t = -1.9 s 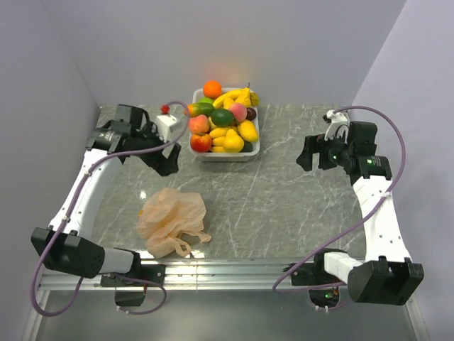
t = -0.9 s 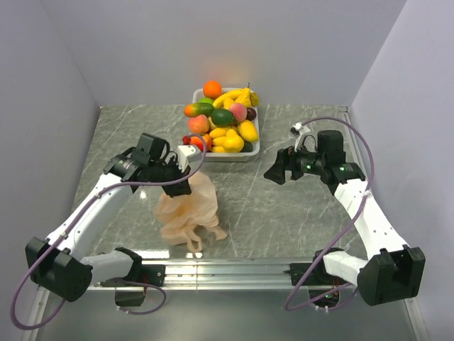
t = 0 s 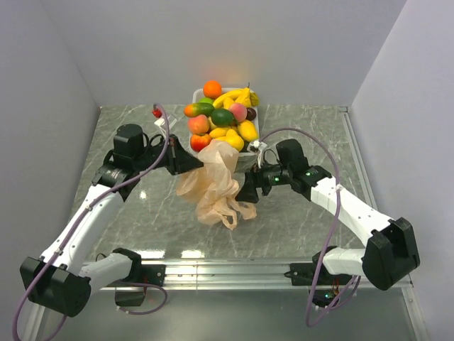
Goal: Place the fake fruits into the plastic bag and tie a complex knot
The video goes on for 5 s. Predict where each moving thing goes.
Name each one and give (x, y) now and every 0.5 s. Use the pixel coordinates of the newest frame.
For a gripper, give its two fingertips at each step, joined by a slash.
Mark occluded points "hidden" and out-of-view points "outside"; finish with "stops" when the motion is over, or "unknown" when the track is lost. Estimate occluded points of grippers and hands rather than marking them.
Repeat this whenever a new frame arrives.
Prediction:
translucent orange plastic bag: (211, 183) (206, 181) (212, 189) (215, 199) (214, 204) (212, 202) (217, 196) (217, 195) (218, 189) (238, 186) (240, 183)
robot's left gripper: (203, 163)/(203, 163) (174, 161)/(174, 161) (165, 177)/(165, 177) (181, 180)/(181, 180) (181, 179)/(181, 179) (179, 181)/(179, 181) (171, 183)/(171, 183) (169, 167)/(186, 166) (164, 153)/(185, 162) (185, 156)/(203, 171) (231, 172)/(249, 195)
robot's right gripper: (236, 197)/(245, 187) (262, 188)/(262, 188) (283, 186)/(284, 185) (254, 180)/(264, 169) (225, 202)/(235, 195) (230, 204)/(231, 203) (269, 186)/(269, 186) (258, 187)/(258, 187) (251, 168)/(251, 168) (265, 168)/(265, 168) (263, 161)/(263, 161)

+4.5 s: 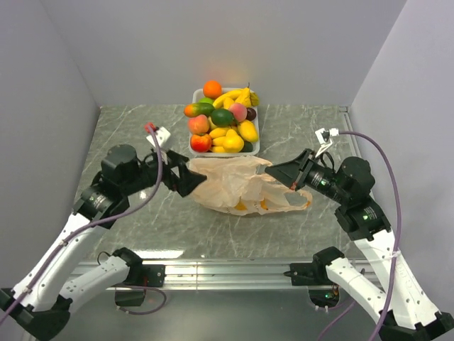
translucent orange plastic bag: (240, 185) (240, 183) (243, 185) (244, 207) (243, 214) (241, 211) (242, 208) (243, 203) (244, 195) (252, 189) (259, 188)
robot's left gripper: (188, 159)/(206, 175) (233, 171)/(251, 194) (247, 174)/(248, 174) (237, 177)/(237, 177) (238, 171)/(238, 171) (240, 174)/(240, 174) (243, 179)/(243, 179) (225, 177)/(225, 177) (214, 158)/(220, 166) (214, 196)/(226, 211) (205, 202)/(217, 219)
robot's right gripper: (265, 167)/(265, 167) (263, 161)/(263, 161) (259, 168)/(264, 169) (271, 177)/(286, 165) (258, 198)/(269, 183) (259, 190)/(269, 169) (249, 171)/(255, 162) (265, 178)/(265, 178) (268, 172)/(268, 172) (270, 164)/(270, 164) (279, 156)/(279, 156)

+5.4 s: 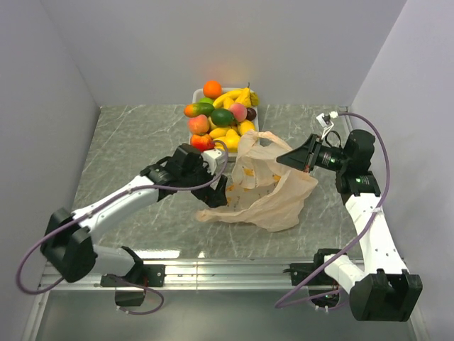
translucent orange plastic bag: (264, 187) (260, 181) (266, 165) (276, 160) (273, 151) (271, 151) (274, 173) (268, 190) (262, 190) (263, 190) (278, 175)
robot's left gripper: (211, 189)/(226, 202) (229, 202)/(229, 202) (243, 185)/(243, 185) (255, 181)/(255, 181) (253, 178)/(253, 178) (231, 169)/(231, 169) (248, 185)/(248, 185) (251, 181)/(251, 181) (252, 182)/(252, 182) (253, 182)/(253, 182) (247, 179)/(248, 183)
robot's right gripper: (277, 158)/(277, 158) (276, 143)/(276, 143) (288, 162)/(302, 164) (275, 191)/(287, 202) (279, 189)/(279, 189) (310, 179)/(310, 179) (314, 175)/(329, 169) (308, 180)/(325, 182) (296, 179)/(309, 184) (284, 188)/(293, 192) (310, 170)/(310, 170)

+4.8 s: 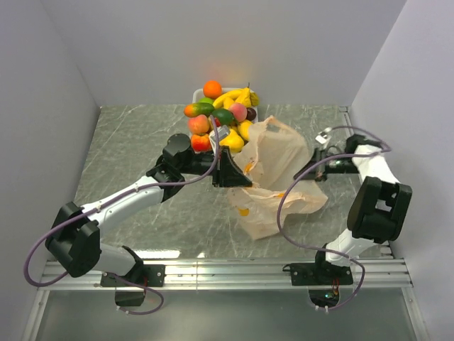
translucent orange plastic bag: (275, 178) (283, 171) (284, 173) (284, 174) (283, 176) (281, 178) (280, 180) (283, 182) (286, 184) stops
red-orange apple: (201, 143) (201, 143) (201, 143) (201, 143) (203, 143) (221, 135) hidden hidden hidden hidden hidden
robot's left gripper: (251, 183)/(252, 183) (231, 158)/(242, 166) (189, 138)/(211, 145) (191, 137)/(212, 142) (193, 142)/(211, 146) (200, 129)/(217, 134) (269, 155)/(280, 169) (271, 154)/(285, 171) (220, 119)/(243, 125) (218, 138)/(241, 142) (222, 142)/(242, 145)
robot's right gripper: (294, 177)/(294, 177) (307, 179)/(307, 179) (307, 179)/(307, 179) (307, 178)/(307, 178) (304, 179)/(304, 179) (299, 180)/(299, 180) (298, 182)/(298, 182) (300, 183)/(300, 183) (303, 186)/(303, 186) stops

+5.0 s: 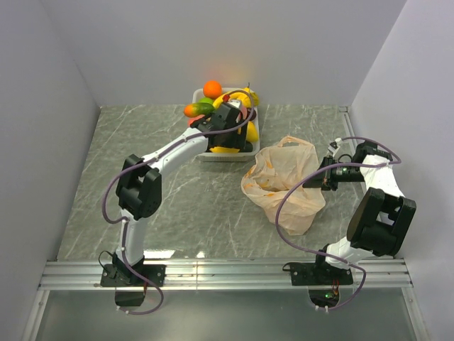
yellow pear: (232, 142) (243, 133) (270, 174) hidden hidden hidden hidden hidden hidden hidden hidden
dark green avocado: hidden hidden (223, 117) (223, 117) (223, 117) (223, 119) (224, 121) (232, 121) (253, 123) (279, 162) hidden
robot's left gripper: (222, 142)/(242, 145) (243, 127)/(261, 134) (271, 161)/(286, 177) (231, 111)/(249, 126) (216, 105)/(228, 126) (222, 109)/(230, 130) (222, 107)/(230, 127) (224, 108)/(230, 125) (242, 100)/(247, 121) (287, 162)/(286, 182) (272, 140)/(280, 161)

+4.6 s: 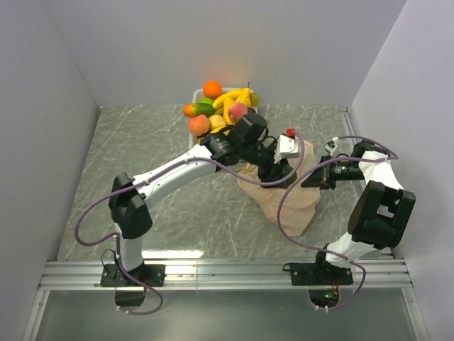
orange-pink peach: (199, 125) (199, 125) (199, 125) (199, 125) (199, 125) (199, 125) (200, 126) (203, 125) (260, 157) (293, 183) hidden
robot's left gripper: (288, 165)/(288, 187) (254, 118)/(266, 135) (179, 75)/(200, 81) (179, 96)/(197, 101) (182, 112)/(200, 110) (189, 119)/(209, 116) (187, 123)/(208, 121) (194, 123)/(212, 121) (264, 141)/(279, 153) (275, 166)/(291, 180) (202, 88)/(220, 100)

